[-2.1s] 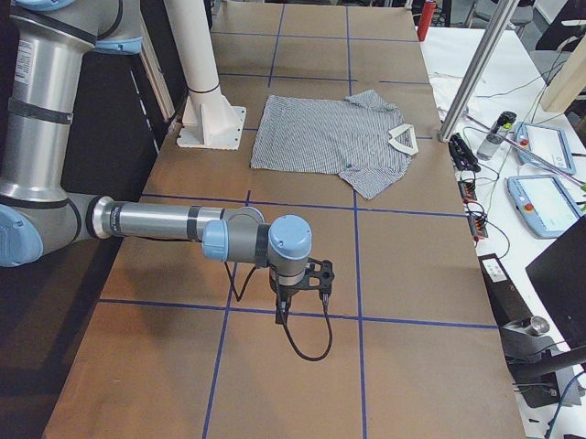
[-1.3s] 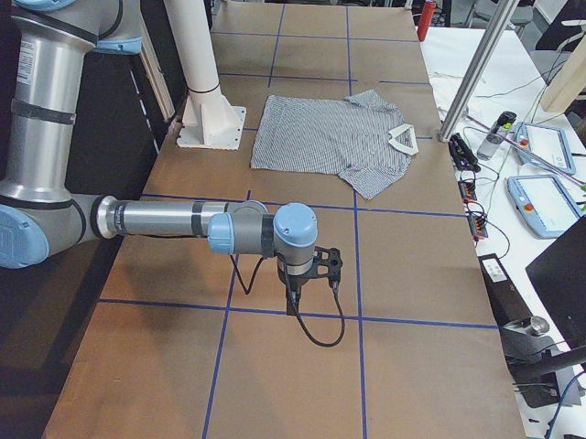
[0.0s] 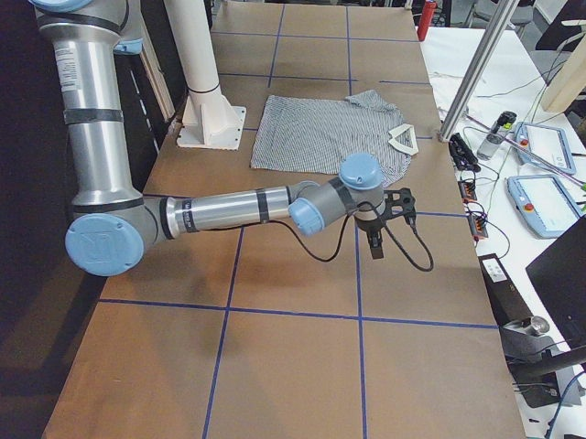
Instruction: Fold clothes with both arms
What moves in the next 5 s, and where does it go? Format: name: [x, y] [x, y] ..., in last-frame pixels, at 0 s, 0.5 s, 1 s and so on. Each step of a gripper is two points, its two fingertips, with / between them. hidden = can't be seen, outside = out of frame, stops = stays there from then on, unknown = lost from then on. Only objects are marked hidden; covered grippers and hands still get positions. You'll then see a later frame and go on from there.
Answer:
robot's right gripper: [374, 226]/[378, 254] [392, 183]/[389, 202] [387, 180]/[384, 192] [378, 188]/[376, 198] [374, 191]/[371, 202] [373, 193]/[371, 201] [374, 189]/[374, 189] [376, 159]/[376, 159] [376, 138]/[376, 138] [373, 134]/[372, 137] [375, 128]/[368, 140]

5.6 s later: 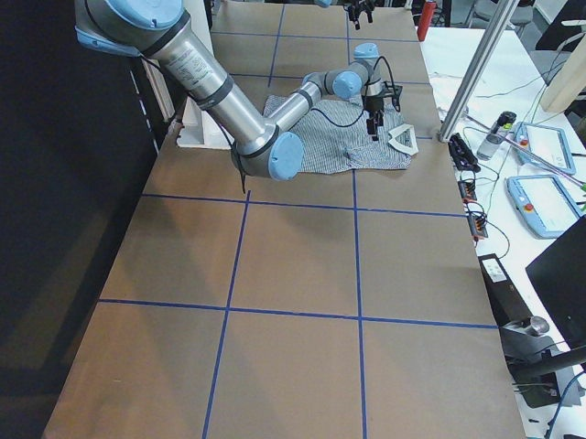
robot's left gripper: [370, 30]/[359, 37] [370, 55]/[367, 61] [370, 78]/[370, 82] [370, 89]/[371, 93] [371, 89]/[372, 93] [372, 88]/[372, 93] [373, 89]/[373, 93] [373, 91]/[373, 92] [376, 92]/[376, 92] [376, 95]/[376, 95] [365, 114]/[365, 114]
robot's right gripper: [381, 131]/[377, 145] [382, 155]/[384, 173] [380, 170]/[384, 191] stops

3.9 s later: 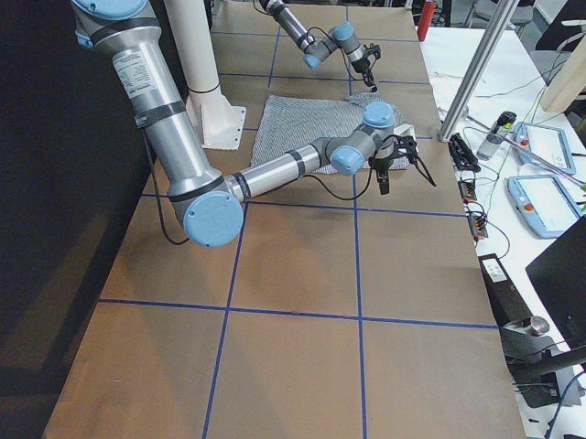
robot's left gripper: [375, 92]/[375, 92] [377, 93]/[377, 93] [367, 109]/[367, 109] [363, 118]/[363, 119] [362, 112]/[361, 121] [352, 96]/[347, 107] [325, 87]/[319, 94] [295, 88]/[291, 95] [281, 89]/[279, 95] [274, 93]/[272, 98] [272, 94]/[270, 99]
robot's right gripper: [380, 172]/[384, 193] [380, 172]/[384, 193] [380, 171]/[384, 193] [380, 170]/[384, 192] [380, 168]/[384, 189] [359, 154]/[358, 175] [304, 138]/[297, 157] [280, 134]/[271, 152] stops

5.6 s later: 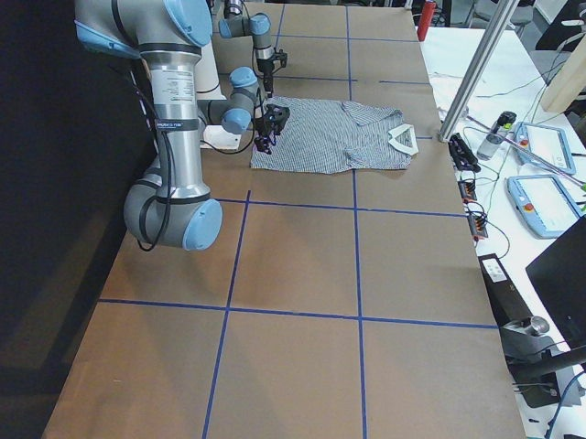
robot's right gripper: [278, 136]/[270, 154] [278, 137]/[270, 154] [278, 137]/[270, 154] [278, 137]/[270, 154] [279, 137]/[270, 154] [276, 140]/[267, 156] [268, 152]/[260, 163] [260, 158]/[252, 169] [254, 162]/[246, 171] stops

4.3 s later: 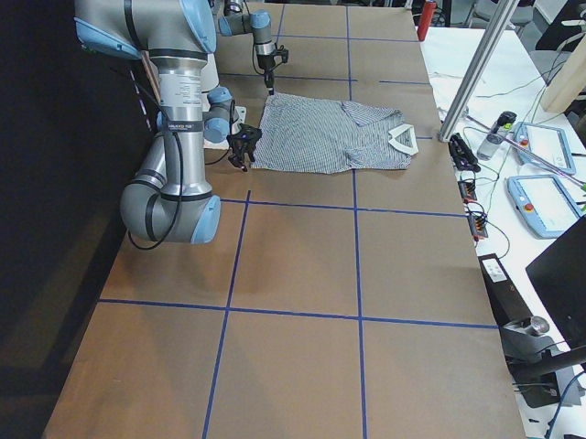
robot's left gripper: [272, 96]/[272, 96] [272, 96]/[272, 96] [272, 96]/[272, 96] [271, 91]/[271, 91] [258, 62]/[258, 62] [264, 56]/[264, 56] [299, 52]/[299, 52] [330, 55]/[330, 56] [355, 72]/[355, 72] [366, 84]/[366, 85] [367, 86]/[366, 89]
robot's right gripper: [253, 163]/[246, 171] [253, 164]/[247, 172] [253, 168]/[252, 168] [257, 159]/[257, 159] [242, 128]/[242, 128] [249, 115]/[249, 116] [288, 113]/[288, 113] [325, 125]/[325, 125] [356, 138]/[356, 138] [372, 156]/[372, 156] [374, 159]/[372, 161]

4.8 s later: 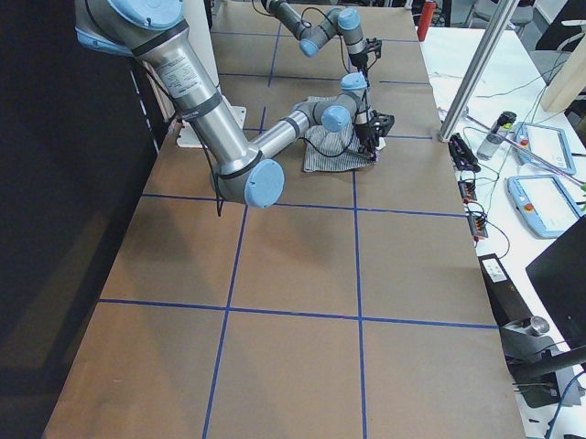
striped polo shirt: [342, 135] [342, 136] [342, 136] [342, 136] [342, 136] [342, 136] [342, 136] [342, 136] [342, 136] [349, 129] [357, 122]
robot's left gripper: [367, 87]/[367, 87] [367, 83]/[365, 90] [359, 76]/[353, 87] [332, 84]/[330, 90] [315, 95]/[314, 98] [311, 98]/[310, 101] [308, 100]/[308, 102] [307, 102]/[307, 103] [309, 101]/[309, 101] [335, 88]/[335, 89] [371, 80]/[371, 80]
robot's right gripper: [373, 160]/[373, 160] [376, 153]/[372, 161] [379, 142]/[374, 158] [376, 140]/[372, 157] [375, 140]/[371, 158] [374, 143]/[370, 160] [374, 146]/[369, 164] stops

